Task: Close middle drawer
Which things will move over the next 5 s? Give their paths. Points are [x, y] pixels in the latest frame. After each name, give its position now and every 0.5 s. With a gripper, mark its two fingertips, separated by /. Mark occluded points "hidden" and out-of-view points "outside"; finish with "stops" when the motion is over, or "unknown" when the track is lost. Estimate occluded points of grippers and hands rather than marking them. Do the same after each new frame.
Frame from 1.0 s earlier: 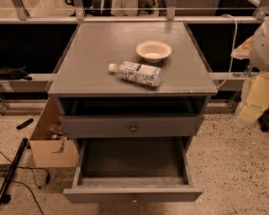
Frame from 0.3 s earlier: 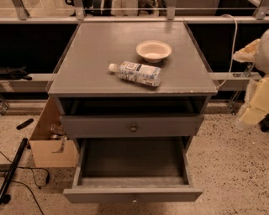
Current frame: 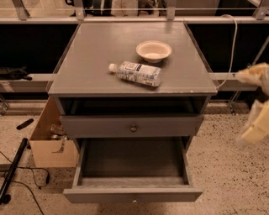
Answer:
robot gripper: [236, 76]/[239, 142] [221, 110]/[224, 174] [211, 126]/[214, 190] [202, 140]/[198, 197] [193, 155]/[182, 203] [189, 172]/[184, 191] [186, 179]/[185, 185] [182, 182]/[182, 185] [174, 188]/[174, 191] [166, 195]/[166, 198] [166, 197]/[166, 200]

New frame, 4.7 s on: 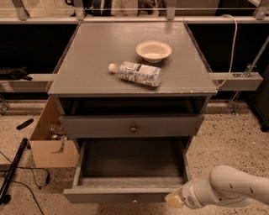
gray wooden drawer with knob: [133, 170] [133, 170] [133, 170] [133, 170] [133, 170] [133, 170] [133, 169] [133, 166] [132, 158] [133, 152] [132, 149]
robot gripper: [166, 197]/[166, 199] [166, 197]/[166, 200] [164, 198]/[164, 201] [162, 199]/[162, 203] [159, 201]/[159, 204] [160, 201]/[159, 204] [161, 196]/[157, 208] [162, 188]/[153, 208] [159, 177]/[149, 196] [150, 171]/[144, 181] [153, 166]/[143, 184]

